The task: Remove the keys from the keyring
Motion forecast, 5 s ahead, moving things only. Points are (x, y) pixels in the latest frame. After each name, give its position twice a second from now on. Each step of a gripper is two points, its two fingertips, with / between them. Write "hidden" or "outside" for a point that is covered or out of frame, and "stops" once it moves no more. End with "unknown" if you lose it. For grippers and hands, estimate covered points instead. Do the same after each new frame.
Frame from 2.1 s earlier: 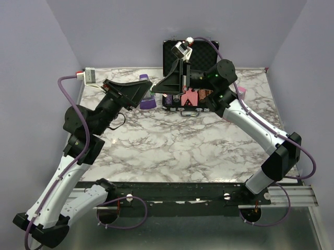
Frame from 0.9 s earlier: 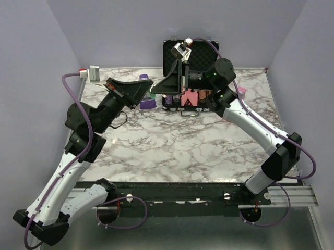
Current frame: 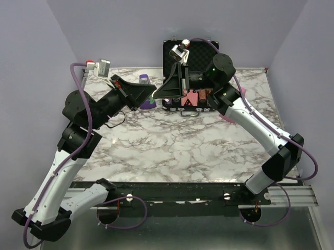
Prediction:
robot's left gripper: (156, 86)/(156, 86) (160, 91)/(160, 91) (163, 89)/(166, 90) (158, 86)/(166, 88) (149, 79)/(154, 80) (149, 78)/(152, 78) (151, 79)/(152, 79) (153, 82)/(153, 82) (157, 83)/(157, 83) (160, 85)/(160, 85) (161, 88)/(161, 88)
robot's right gripper: (152, 96)/(152, 96) (155, 101)/(155, 101) (157, 103)/(157, 103) (155, 101)/(155, 101) (153, 94)/(153, 94) (152, 90)/(152, 90) (151, 90)/(151, 90) (151, 91)/(151, 91) (153, 93)/(153, 93) (155, 95)/(155, 95) (156, 98)/(156, 98)

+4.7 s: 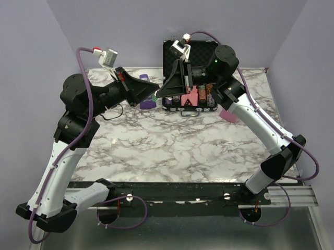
metal keyring with silver key: (166, 98) (168, 101) (168, 101) (166, 101) (163, 97) (162, 95) (162, 94) stops
robot's left gripper: (160, 86)/(160, 86) (161, 90)/(161, 90) (160, 89)/(162, 90) (151, 84)/(162, 87) (141, 91)/(151, 93) (138, 88)/(141, 88) (141, 81)/(143, 81) (146, 80)/(148, 80) (148, 79)/(149, 79) stops
robot's right gripper: (155, 96)/(155, 96) (156, 99)/(156, 99) (156, 100)/(156, 100) (156, 100)/(156, 100) (152, 94)/(152, 94) (151, 90)/(151, 90) (151, 90)/(151, 90) stops

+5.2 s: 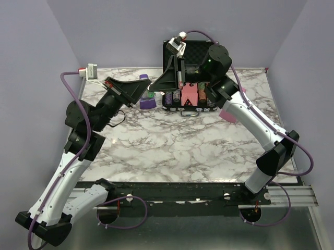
green key tag: (150, 94) (152, 96) (154, 101) (156, 104) (157, 108) (158, 114) (159, 121) (158, 125) (157, 128) (153, 127) (148, 124)
metal keyring with silver key: (160, 92) (163, 95) (166, 99) (168, 103) (170, 109) (173, 115) (166, 122) (165, 125) (166, 126) (171, 122) (180, 119)
robot's left gripper: (150, 80)/(150, 80) (155, 84)/(155, 84) (159, 88)/(159, 88) (162, 92)/(162, 92) (165, 98)/(165, 98) (167, 106)/(167, 106) (168, 115)/(168, 115) (168, 119)/(168, 119) (165, 124)/(165, 124) (161, 118)/(161, 118) (151, 115)/(151, 115)
robot's right gripper: (148, 90)/(148, 90) (151, 93)/(151, 93) (154, 98)/(154, 98) (157, 101)/(157, 101) (160, 107)/(160, 107) (163, 115)/(163, 115) (165, 123)/(165, 123) (166, 125)/(166, 125) (167, 129)/(167, 129) (169, 121)/(169, 121) (176, 115)/(176, 115)

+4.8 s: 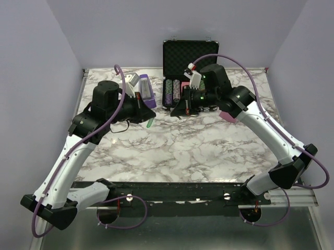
green key tag: (150, 122) (145, 126) (146, 128) (145, 134) stops
metal keyring with silver key: (178, 117) (183, 121) (184, 122) (185, 122) (184, 124) (178, 125) (174, 126) hidden (174, 155) stops
robot's left gripper: (156, 114)/(156, 114) (148, 117)/(148, 117) (145, 116)/(155, 115) (133, 107)/(151, 103) (116, 124)/(134, 120) (110, 134)/(127, 131) (107, 134)/(125, 132) (107, 133)/(125, 131) (107, 133)/(125, 131) (109, 132)/(127, 131) (114, 128)/(132, 128)
robot's right gripper: (171, 115)/(171, 115) (178, 119)/(178, 119) (179, 120)/(179, 120) (179, 119)/(179, 119) (181, 122)/(181, 122) (175, 126)/(175, 126) (171, 124)/(171, 124) (169, 124)/(171, 124) (166, 108)/(182, 107) (180, 116)/(196, 114) (189, 121)/(204, 119)

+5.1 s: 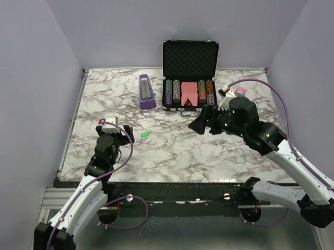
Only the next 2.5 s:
robot's left gripper: (113, 127)/(131, 127) (102, 120)/(119, 118) (108, 112)/(125, 112) (108, 110)/(124, 111) (105, 112)/(122, 113) (105, 112)/(121, 112)
robot's right gripper: (190, 124)/(205, 123) (189, 128)/(204, 127) (189, 127)/(205, 126) (189, 128)/(204, 127) (188, 126)/(203, 126) (192, 142)/(207, 143)

